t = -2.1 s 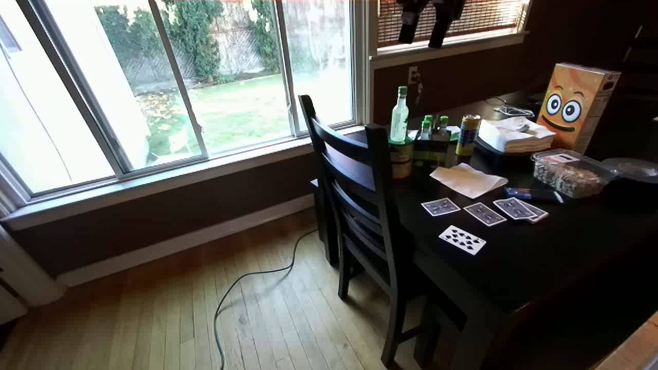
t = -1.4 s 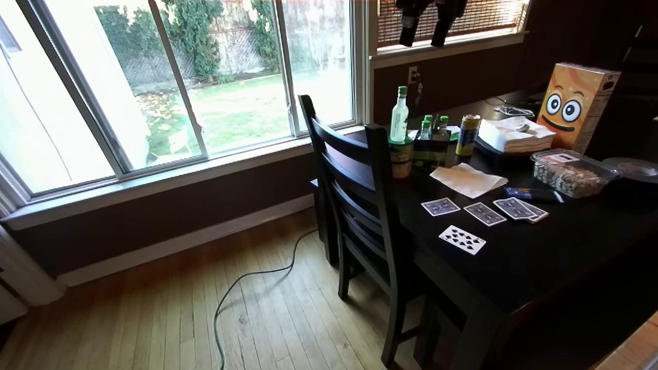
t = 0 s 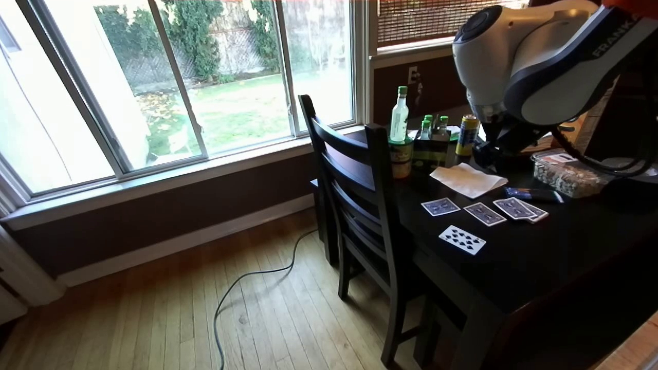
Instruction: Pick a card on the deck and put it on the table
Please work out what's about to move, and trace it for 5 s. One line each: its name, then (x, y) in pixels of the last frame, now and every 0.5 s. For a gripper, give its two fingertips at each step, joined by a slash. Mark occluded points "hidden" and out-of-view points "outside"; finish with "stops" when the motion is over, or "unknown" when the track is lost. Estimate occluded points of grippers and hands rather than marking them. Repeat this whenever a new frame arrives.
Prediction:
gripper: (530, 144)/(496, 168) (529, 145)/(495, 168) (522, 167)/(493, 190) (522, 181)/(495, 205) (529, 182)/(503, 206) (529, 190)/(505, 212) (528, 192)/(506, 213) (530, 192)/(507, 214) (532, 192)/(511, 215) (532, 193)/(513, 216) (530, 200)/(520, 215)

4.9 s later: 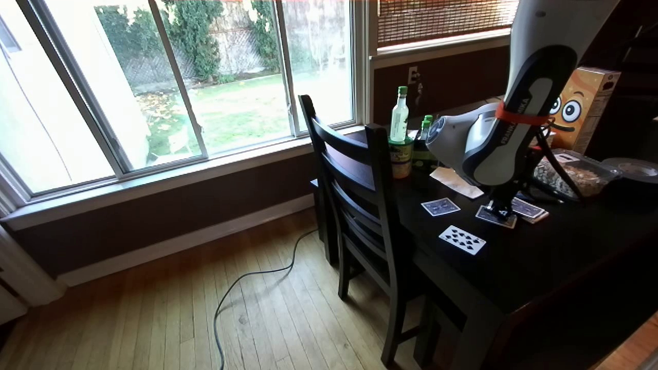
six of hearts playing card: (517, 208) (515, 207) (513, 207) (512, 203) (511, 198) (508, 195) (500, 194) (495, 197) (492, 208) (481, 219) (470, 227)
gripper: (531, 199)/(520, 215) (525, 210)/(524, 212) (526, 210)/(525, 212) (526, 204)/(525, 206) (528, 187)/(526, 189) (511, 192)/(509, 193) (497, 195)/(496, 196) (521, 186)/(521, 186) (516, 201)/(516, 200) (496, 212)/(496, 211) (483, 219)/(482, 218)

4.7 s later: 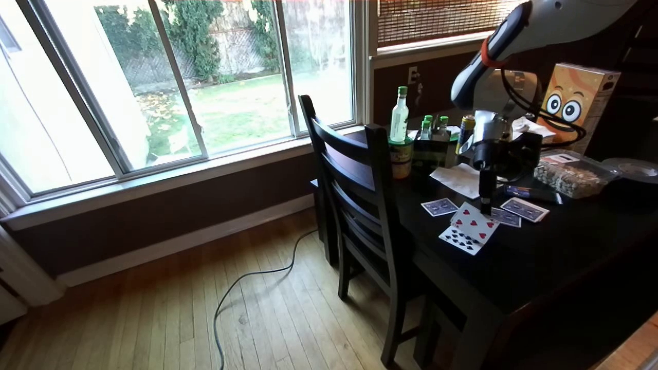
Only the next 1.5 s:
six of hearts playing card: (474, 223) (466, 230) (459, 237) (453, 242)
gripper: (489, 216)/(489, 216) (481, 217)/(476, 216) (487, 202)/(470, 209) (506, 179)/(479, 193)

